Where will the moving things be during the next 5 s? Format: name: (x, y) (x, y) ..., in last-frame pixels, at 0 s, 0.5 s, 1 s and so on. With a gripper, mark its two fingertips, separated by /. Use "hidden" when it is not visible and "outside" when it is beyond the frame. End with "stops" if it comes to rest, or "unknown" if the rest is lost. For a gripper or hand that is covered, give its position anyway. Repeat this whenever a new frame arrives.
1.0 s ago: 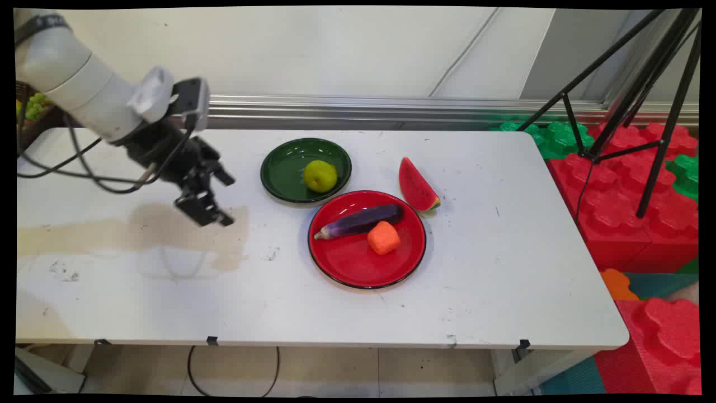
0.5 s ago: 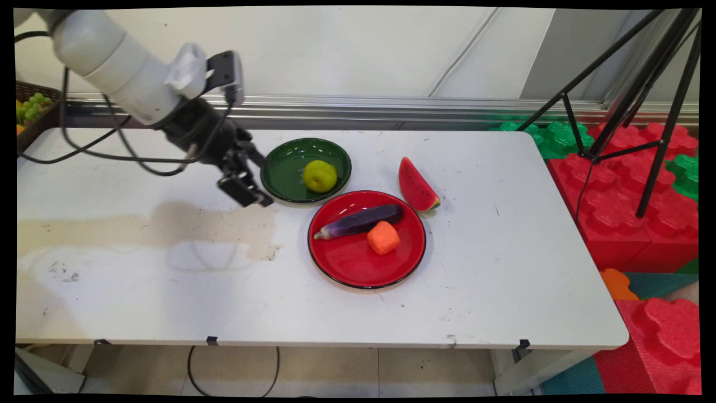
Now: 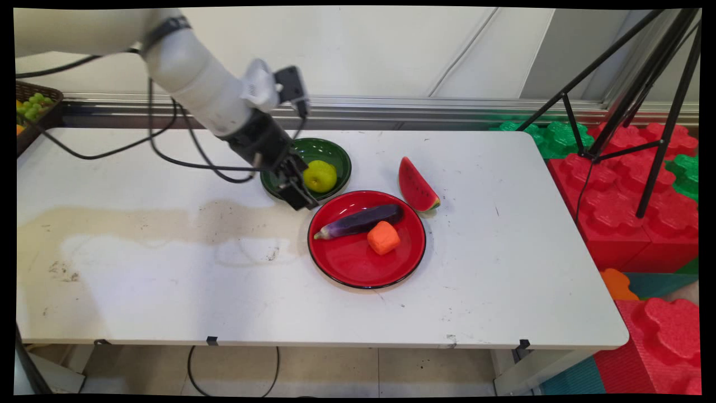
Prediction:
purple eggplant: (360, 222) (360, 222) (360, 222) (360, 221) (362, 213) (363, 204) (329, 178) (268, 168) (238, 179) (236, 197) (247, 210)
black robot gripper: (314, 206)/(307, 168) (333, 221)/(325, 183) (341, 233)/(334, 197) (344, 239)/(338, 206) (343, 227)/(338, 205) (340, 214)/(338, 202) (302, 191)/(302, 179) (239, 183)/(240, 171) (210, 189)/(213, 177) (209, 205)/(211, 192) (223, 215)/(225, 196)

